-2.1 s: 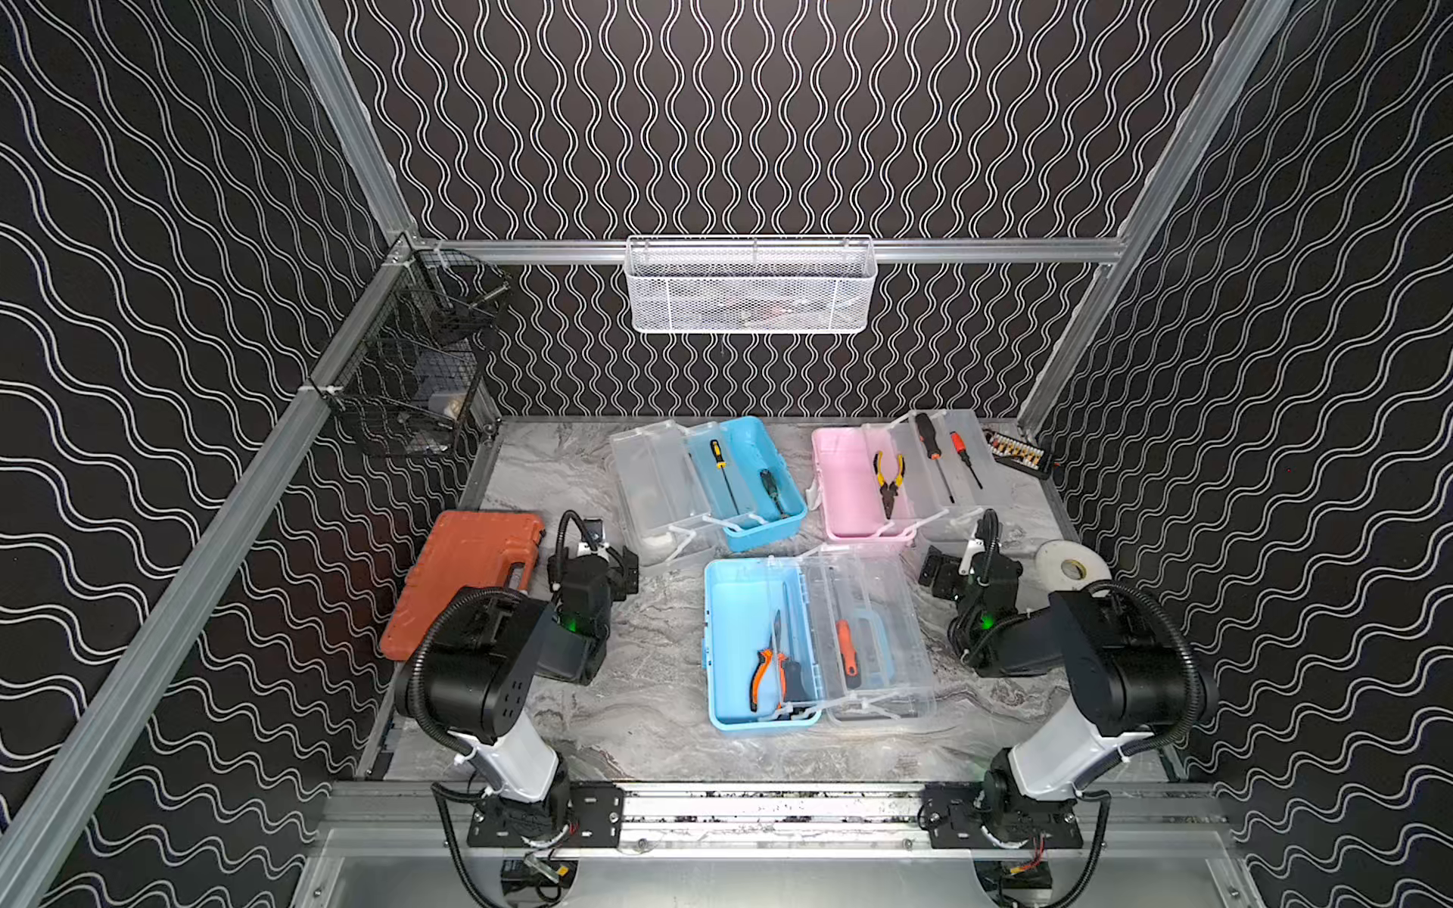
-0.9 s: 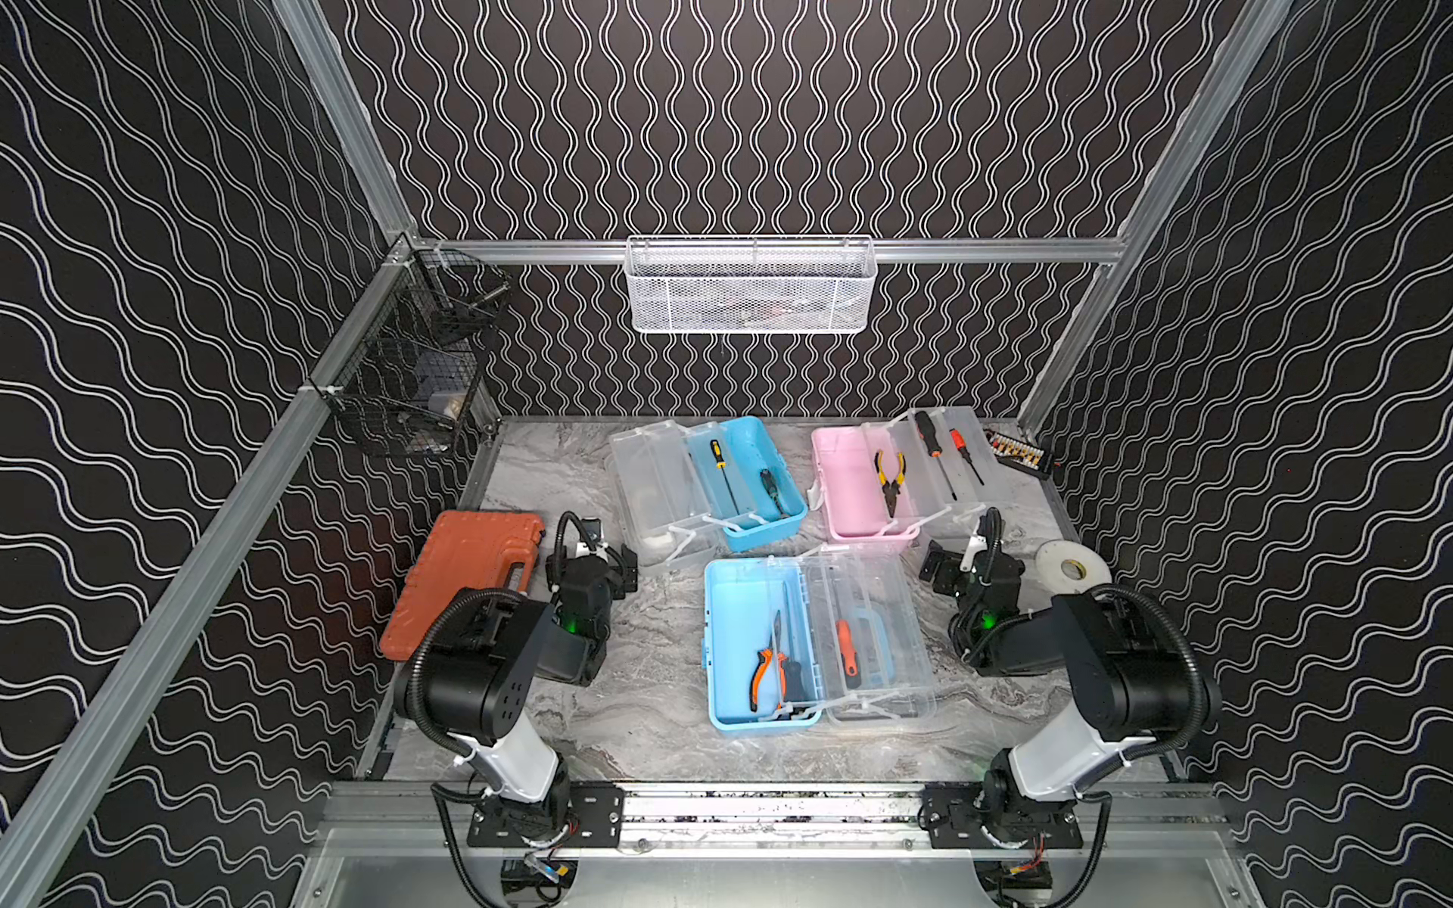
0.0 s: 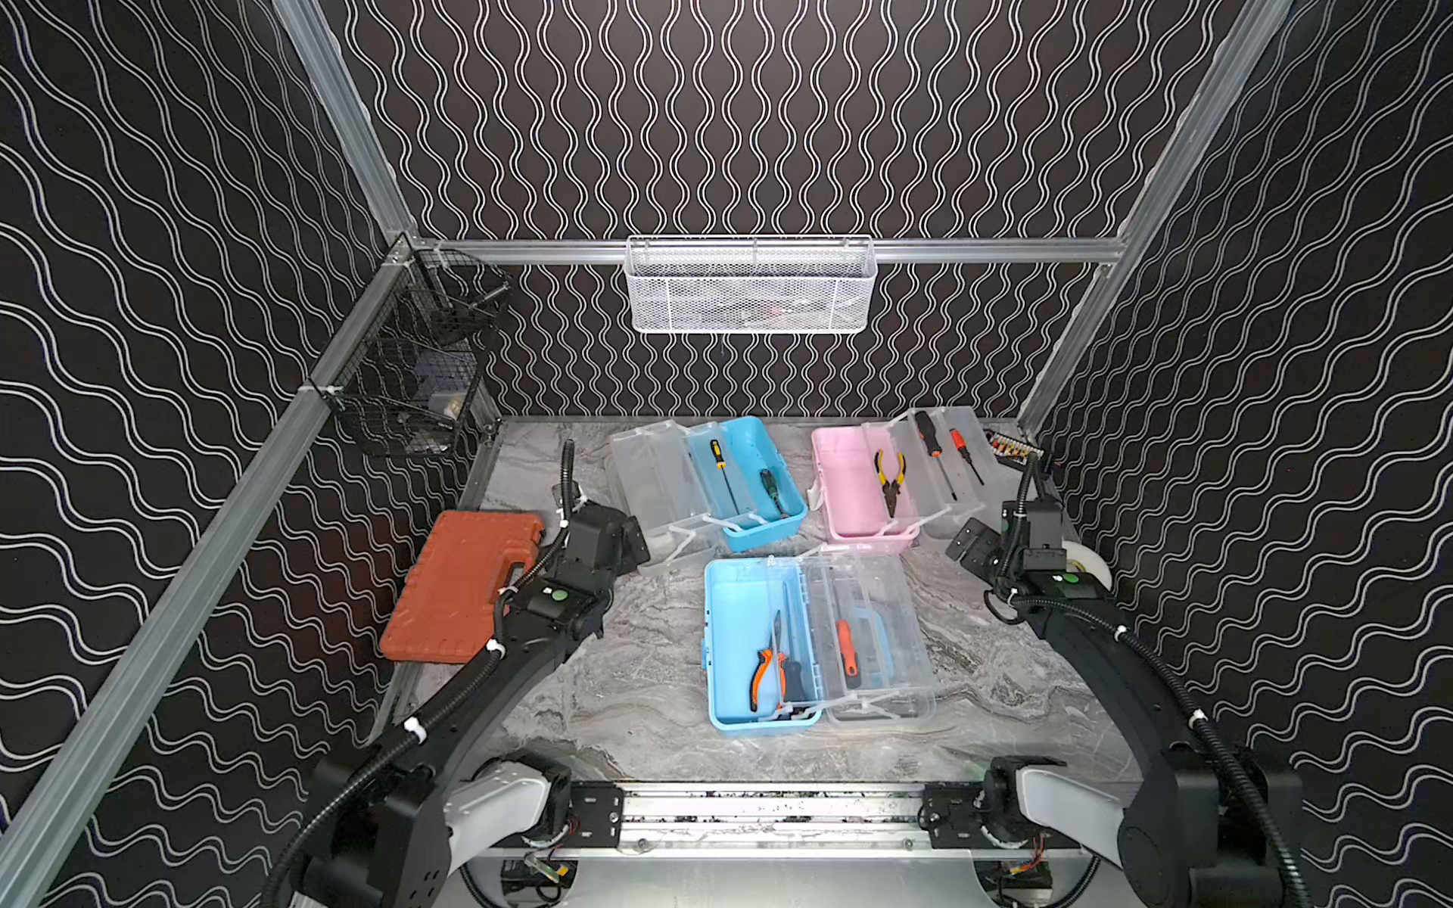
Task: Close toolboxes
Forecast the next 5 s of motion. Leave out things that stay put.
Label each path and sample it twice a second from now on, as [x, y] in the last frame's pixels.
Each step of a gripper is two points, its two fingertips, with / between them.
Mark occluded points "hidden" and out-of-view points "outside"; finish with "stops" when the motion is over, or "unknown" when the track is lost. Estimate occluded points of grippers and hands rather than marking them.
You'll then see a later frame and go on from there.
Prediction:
orange-handled screwdriver: [845, 638] [845, 638] [840, 633] [838, 633] [837, 633] [835, 633] [834, 634] [829, 636] [824, 638] [817, 640] [804, 642]
robot's left gripper: [569, 545]/[628, 525] [632, 605]/[688, 592] [649, 615]/[702, 600] [656, 615]/[707, 598] [662, 616]/[712, 599] [669, 615]/[720, 599] stops
robot's right gripper: [962, 536]/[1013, 571] [923, 569]/[965, 604] [899, 586]/[931, 622] [900, 580]/[927, 615] [900, 579]/[921, 617] [888, 591]/[906, 626] [885, 587]/[898, 620] [880, 581]/[889, 609] [852, 590]/[882, 611] [812, 606]/[855, 616] [777, 618]/[826, 622]

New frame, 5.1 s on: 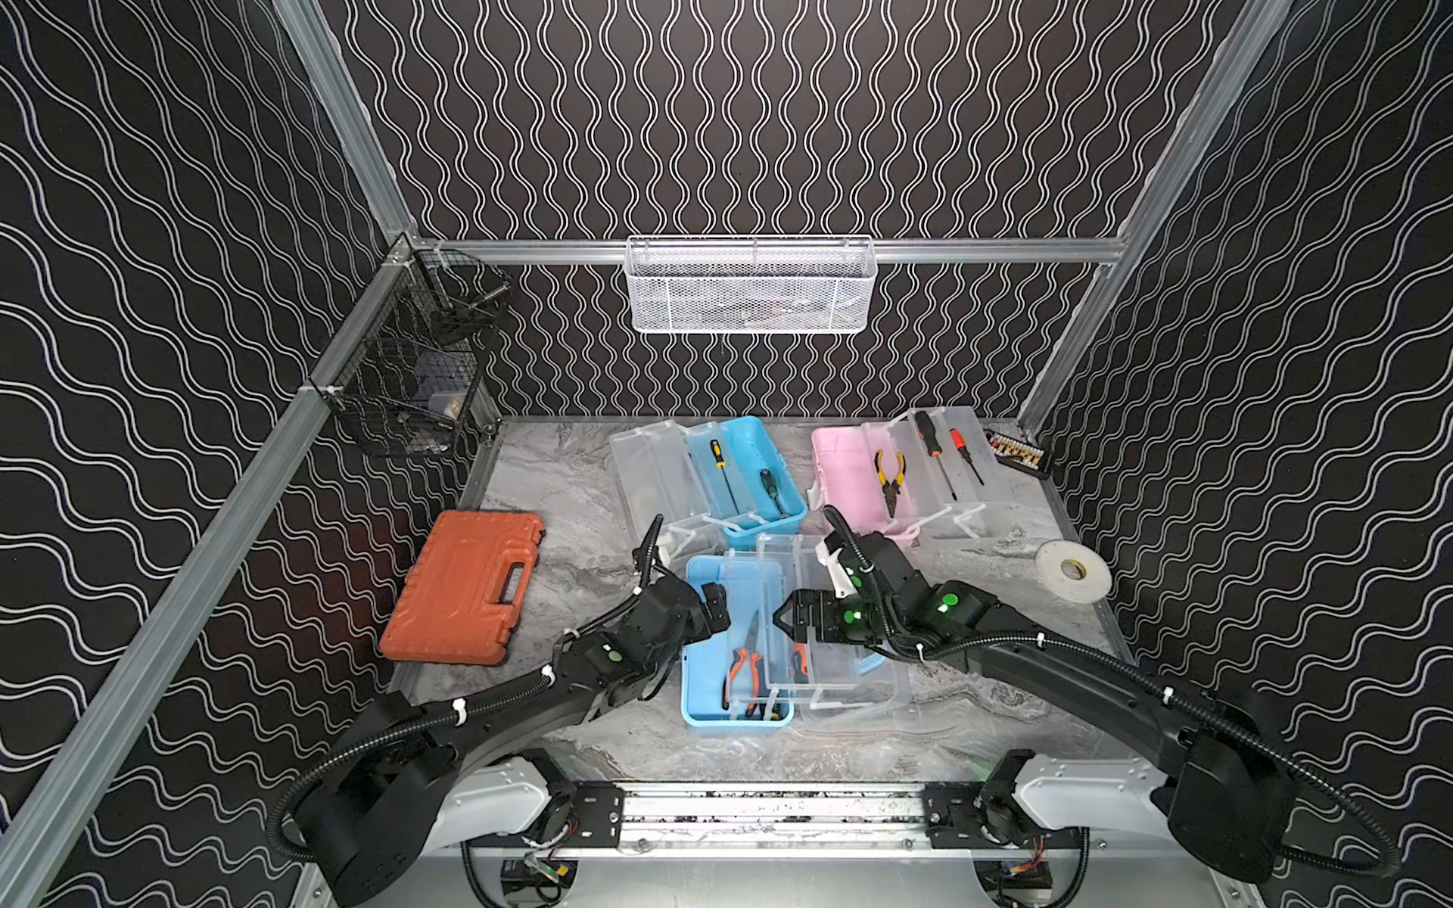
orange-handled screwdriver: [801, 642] [797, 635] [795, 632] [793, 630] [777, 625] [753, 620] [751, 620] [749, 620] [748, 620] [740, 620] [734, 620]
robot's right gripper: [773, 618]/[822, 620] [772, 606]/[825, 604] [770, 608]/[825, 604] [770, 603]/[825, 598] [781, 582]/[838, 576] [794, 586]/[854, 580] [802, 570]/[864, 563] [879, 549]/[931, 570] [856, 576]/[886, 601] [847, 563]/[864, 584] [817, 564]/[840, 579]

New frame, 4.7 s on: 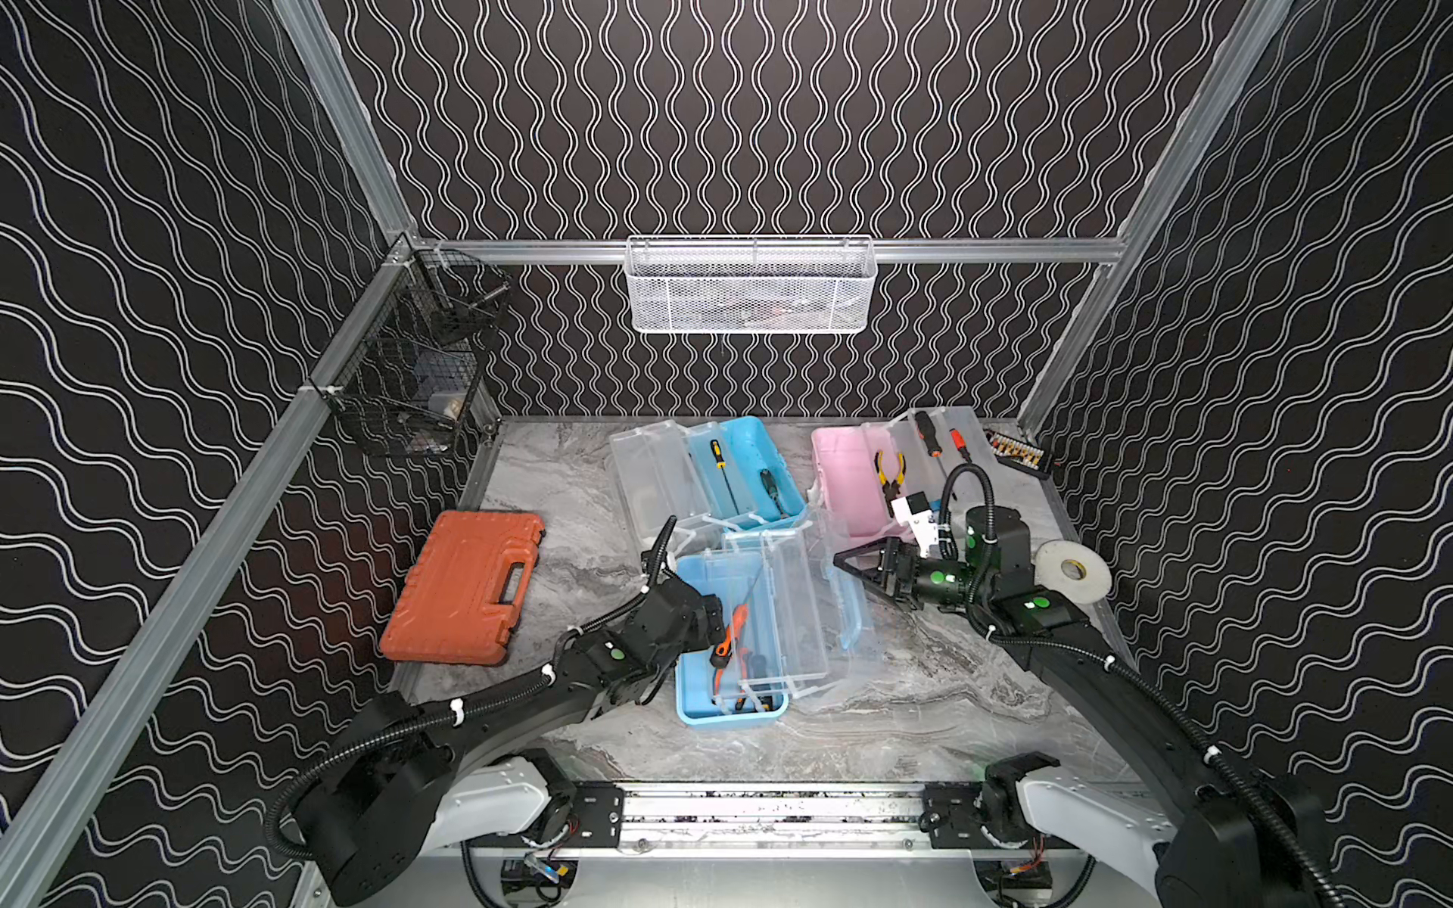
light blue toolbox with clear lid: [774, 624] [761, 624] [749, 625] [740, 628] [734, 631] [731, 633] [731, 633] [743, 632] [771, 631] [787, 631] [792, 631]
orange-handled screwdriver: [736, 620] [732, 620] [726, 621] [722, 622] [720, 622] [720, 622] [720, 622] [732, 621] [761, 620] [778, 620] [783, 620]
robot's left gripper: [670, 613]/[719, 605] [638, 595]/[695, 587] [606, 618]/[665, 608] [600, 625]/[659, 614] [593, 631]/[653, 619] [593, 632]/[654, 619] [617, 621]/[676, 612] [636, 630]/[688, 619] [677, 629]/[718, 619] [696, 632]/[742, 626] [665, 645]/[715, 637]
robot's right gripper: [835, 559]/[853, 577] [809, 566]/[836, 579] [766, 582]/[804, 583] [725, 587]/[771, 578] [703, 592]/[754, 578] [717, 580]/[770, 565] [758, 599]/[813, 591] [742, 605]/[795, 598] [756, 600]/[807, 594] [774, 592]/[825, 581] [788, 598]/[830, 587]

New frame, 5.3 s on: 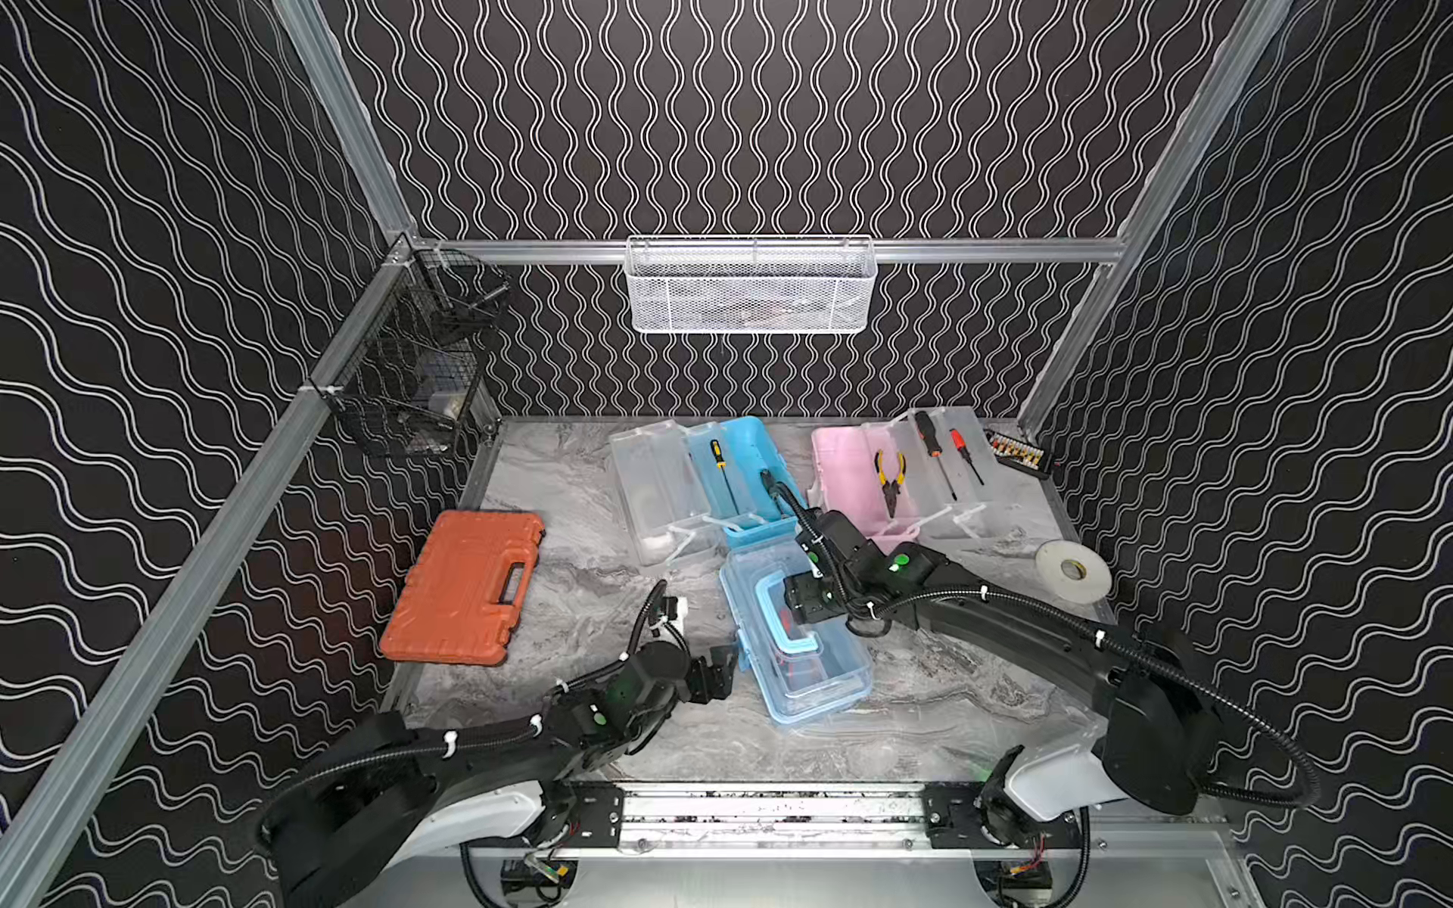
light blue toolbox with clear lid: [795, 631] [801, 629] [801, 629] [801, 629] [804, 627] [804, 627] [804, 627] [804, 627] [805, 626] [811, 620] [832, 610]
robot's left gripper: [689, 645]/[737, 649] [704, 636]/[749, 662] [703, 648]/[747, 678] [711, 640]/[757, 668] [695, 631]/[745, 652] [677, 621]/[730, 637] [664, 628]/[720, 638] [660, 638]/[714, 643] [672, 640]/[725, 651] [684, 636]/[734, 660] [716, 642]/[759, 685]
robot's right gripper: [791, 599]/[833, 587] [795, 597]/[839, 584] [795, 596]/[839, 583] [795, 596]/[839, 584] [796, 596]/[842, 584] [795, 596]/[843, 584] [804, 610]/[861, 585] [779, 659]/[836, 622] [775, 666]/[831, 631] [791, 659]/[850, 631] [816, 647]/[879, 629]

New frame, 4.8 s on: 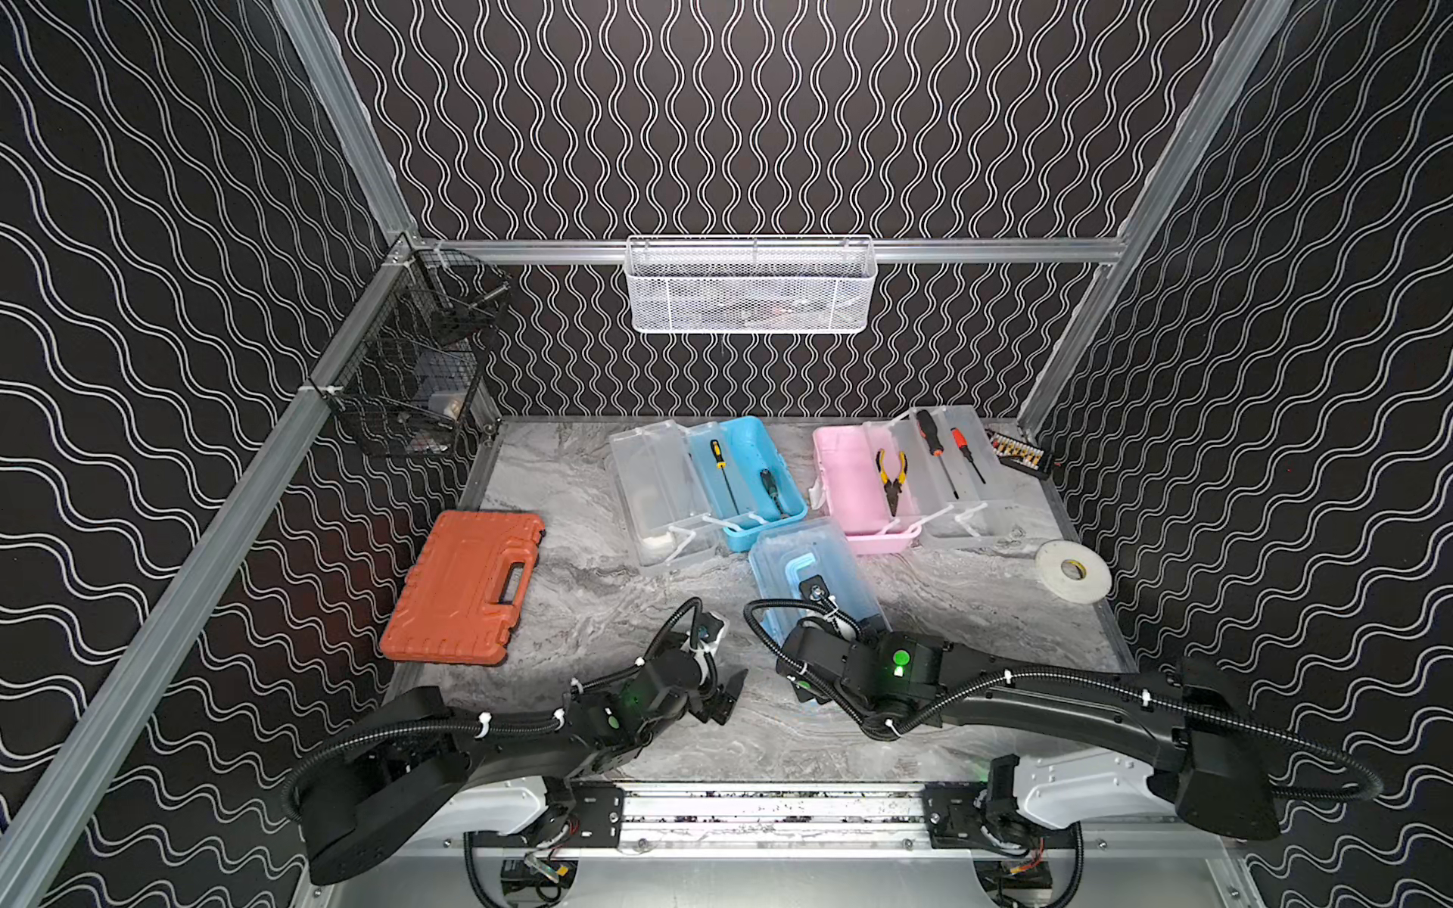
robot's left gripper: [698, 639]/[746, 673] [735, 641]/[774, 689] [757, 626]/[797, 673] [770, 621]/[811, 666] [756, 610]/[801, 646] [751, 606]/[799, 636] [736, 597]/[787, 623] [744, 595]/[799, 624] [751, 602]/[805, 633] [741, 616]/[789, 654] [749, 614]/[796, 648]
robot's right gripper: [801, 656]/[861, 631] [832, 650]/[896, 635] [818, 630]/[883, 618] [852, 585]/[915, 594] [846, 597]/[907, 602] stops

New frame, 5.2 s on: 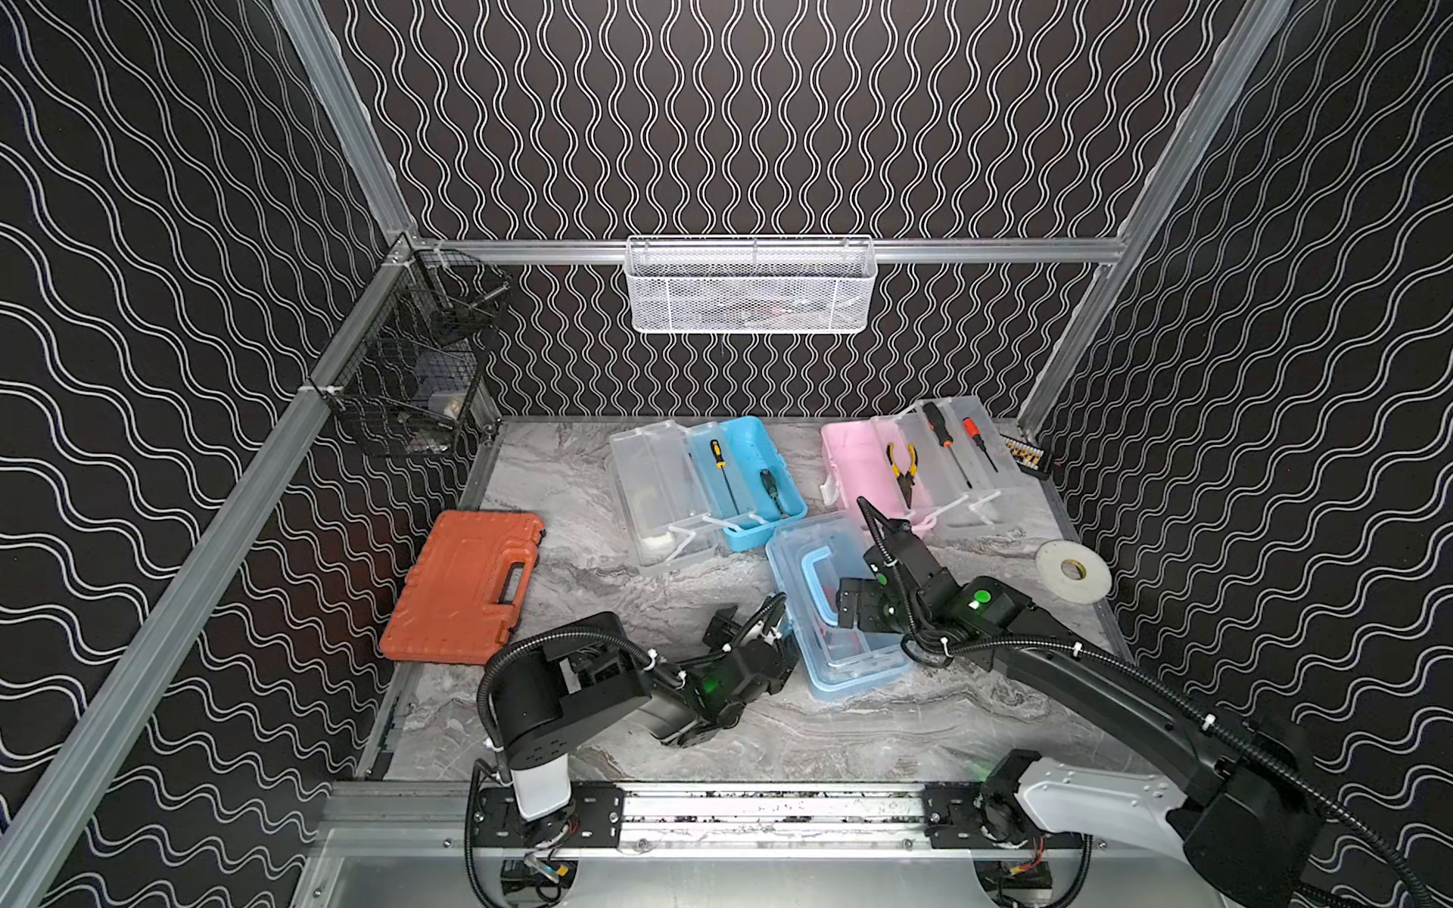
robot's left gripper: [736, 608]/[787, 636] [723, 595]/[777, 617] [739, 601]/[790, 630] [746, 592]/[797, 621] [750, 614]/[794, 652] [739, 609]/[789, 637] [717, 594]/[771, 615] [722, 586]/[775, 612] [732, 583]/[784, 612] [749, 589]/[801, 618] [729, 589]/[775, 593]

